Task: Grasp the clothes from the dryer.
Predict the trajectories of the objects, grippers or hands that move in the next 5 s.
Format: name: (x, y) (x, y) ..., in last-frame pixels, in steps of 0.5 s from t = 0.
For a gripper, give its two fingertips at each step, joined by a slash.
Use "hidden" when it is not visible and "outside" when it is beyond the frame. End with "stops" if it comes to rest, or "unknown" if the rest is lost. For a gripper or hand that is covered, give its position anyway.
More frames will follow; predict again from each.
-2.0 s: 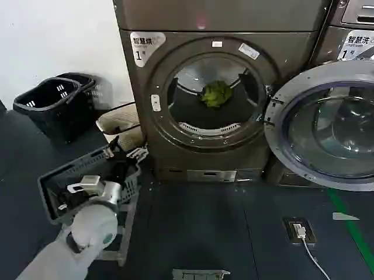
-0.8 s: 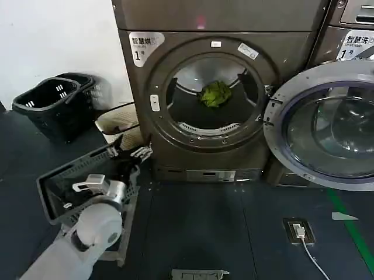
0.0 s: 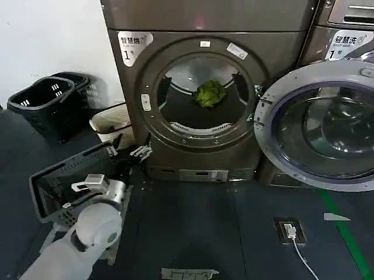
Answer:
green cloth: (210, 94) (202, 94) (195, 93) (191, 93) (189, 93) (188, 94) (188, 97) (188, 100) (188, 104) (187, 108) (185, 115)
black robot gripper: (122, 134)/(150, 133) (122, 134)/(150, 132) (123, 134)/(151, 132) (123, 134)/(152, 133) (123, 134)/(153, 133) (124, 134)/(153, 132) (126, 133)/(155, 130) (127, 132)/(156, 130) (127, 132)/(157, 129) (126, 131)/(156, 129) (132, 131)/(160, 130)

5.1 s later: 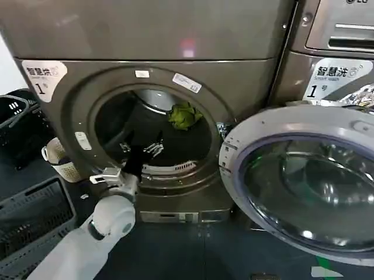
green cloth: (185, 116) (183, 121) (182, 128) hidden hidden hidden hidden hidden hidden hidden hidden
black robot gripper: (133, 131)/(161, 130) (136, 130)/(164, 129) (136, 130)/(164, 129) (136, 130)/(164, 129) (136, 130)/(164, 129) (137, 129)/(165, 129) (148, 127)/(172, 127) (158, 125)/(180, 127) (159, 129)/(180, 130) (160, 133)/(180, 134) (160, 136)/(179, 137)

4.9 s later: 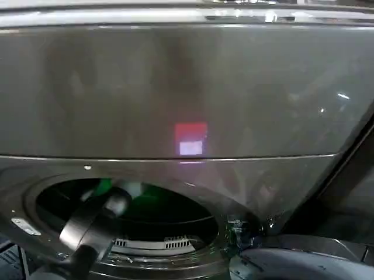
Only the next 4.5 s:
black robot gripper: (160, 135)/(179, 136) (159, 138)/(177, 139) (157, 141)/(174, 142) (155, 144)/(169, 145) (156, 145)/(165, 146) (159, 145)/(162, 146) (160, 140)/(163, 140) (161, 136)/(164, 136) (160, 133)/(163, 134) (159, 132)/(162, 132)

